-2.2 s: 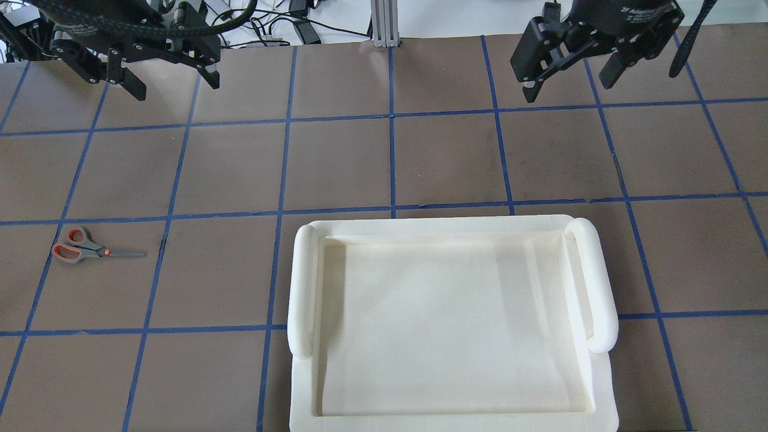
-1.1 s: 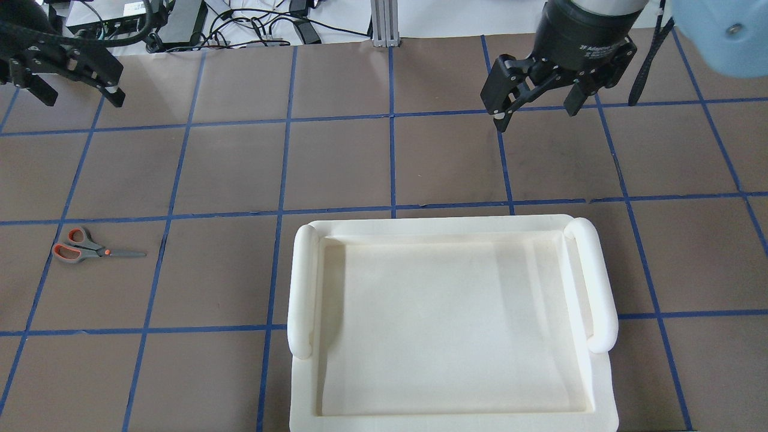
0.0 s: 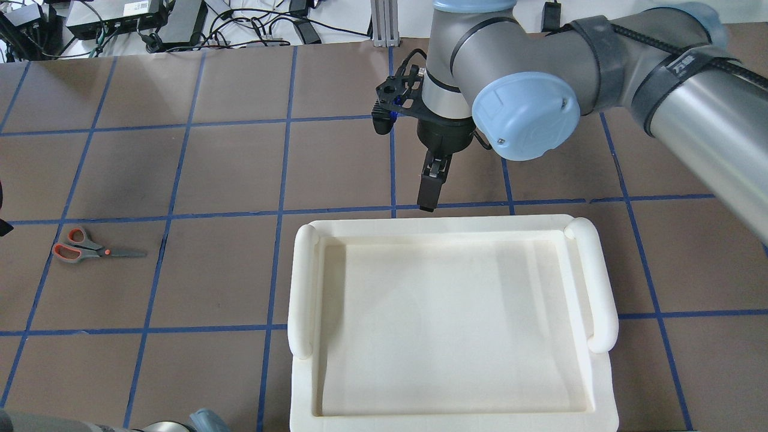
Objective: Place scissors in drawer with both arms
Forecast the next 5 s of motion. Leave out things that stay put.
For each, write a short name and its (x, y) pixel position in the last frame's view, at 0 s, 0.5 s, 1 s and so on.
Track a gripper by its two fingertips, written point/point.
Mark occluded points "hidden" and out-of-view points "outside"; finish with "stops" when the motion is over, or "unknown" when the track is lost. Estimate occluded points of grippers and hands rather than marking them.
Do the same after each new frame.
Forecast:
robot's left gripper: outside/(8, 230) (34, 201)/(38, 235) (70, 208)/(65, 245) (84, 216)/(71, 253) (92, 227)/(77, 264) (96, 230)/(80, 267) (100, 230)/(86, 266) (105, 233)/(93, 261) (106, 235)/(95, 261) stops
robot's right gripper: (428, 208)/(440, 166) (421, 222)/(419, 182) (426, 225)/(416, 187) (429, 229)/(421, 192) (430, 233)/(422, 197) (431, 237)/(423, 203) (428, 227)/(420, 191) (429, 226)/(422, 190) (432, 236)/(424, 200) stops

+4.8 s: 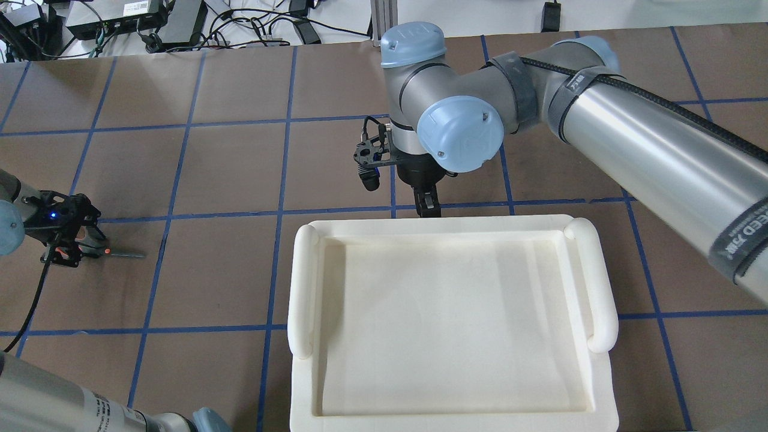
orange and grey scissors: (92, 248) (89, 241) (80, 225) (70, 198) (69, 155) (97, 131) (145, 127) (184, 128) (200, 130) (213, 132) (221, 133)
wooden drawer with white handle: hidden hidden hidden (427, 256) (425, 238) (426, 224) (424, 212) (423, 204) stops
robot's left gripper: (106, 239)/(97, 259) (102, 237)/(96, 252) (89, 223)/(84, 235) (78, 195)/(72, 209) (74, 150)/(68, 164) (100, 124)/(94, 139) (138, 122)/(132, 138) (186, 124)/(181, 141) (208, 123)/(205, 140) (221, 128)/(220, 144) (230, 127)/(228, 144)
robot's right gripper: (432, 241)/(424, 206) (431, 240)/(423, 208) (430, 232)/(425, 210) (425, 215)/(422, 202) (421, 188)/(418, 176) (425, 174)/(422, 162) (421, 165)/(419, 152) (419, 156)/(417, 144) (425, 148)/(423, 136) (423, 141)/(421, 129) (431, 132)/(428, 111)

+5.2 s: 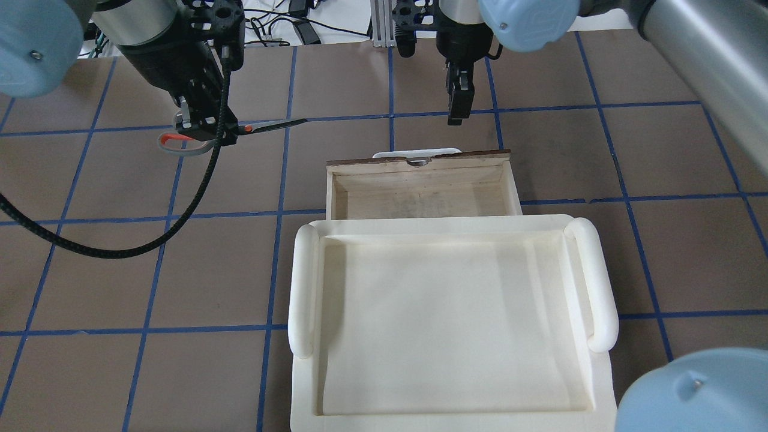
orange and grey scissors: (224, 133) (267, 139) (332, 152) (369, 171) (390, 187) (399, 198) (403, 205) (405, 209) (407, 215) stops
robot's left gripper: (233, 127)/(232, 143) (274, 134)/(275, 150) (337, 147)/(340, 163) (375, 168)/(378, 183) (393, 184)/(396, 198) (403, 195)/(405, 209) (408, 203)/(410, 217) (408, 208)/(410, 223) (407, 208)/(410, 227) (401, 178)/(409, 217) (333, 121)/(348, 162)
robot's right gripper: (454, 121)/(454, 93) (500, 109)/(528, 68) (504, 99)/(564, 78) (507, 100)/(574, 92) (507, 100)/(577, 98) (507, 98)/(576, 97) (521, 83)/(591, 85) (528, 78)/(598, 80) (544, 66)/(614, 72) (545, 67)/(615, 72) (531, 72)/(602, 75)

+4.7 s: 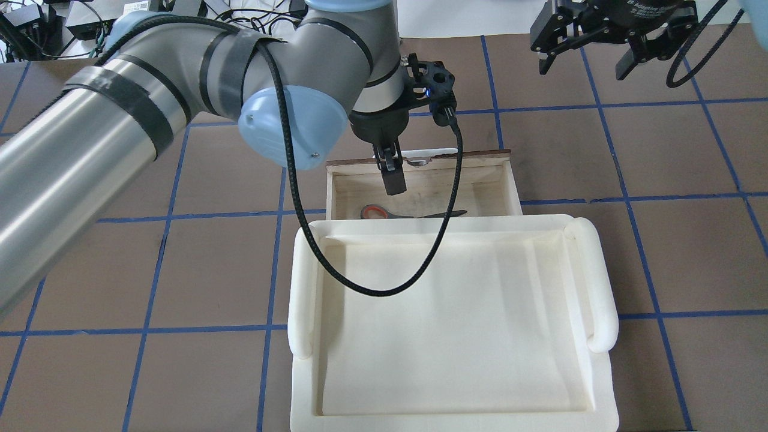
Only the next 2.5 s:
robot's left gripper: (388, 154)/(397, 193) (296, 107)/(314, 148) (219, 105)/(268, 129) (156, 114)/(221, 118) (150, 130)/(216, 125) (142, 132)/(208, 128)
robot's right gripper: (544, 67)/(615, 73) (520, 74)/(590, 77) (517, 76)/(587, 77) stops

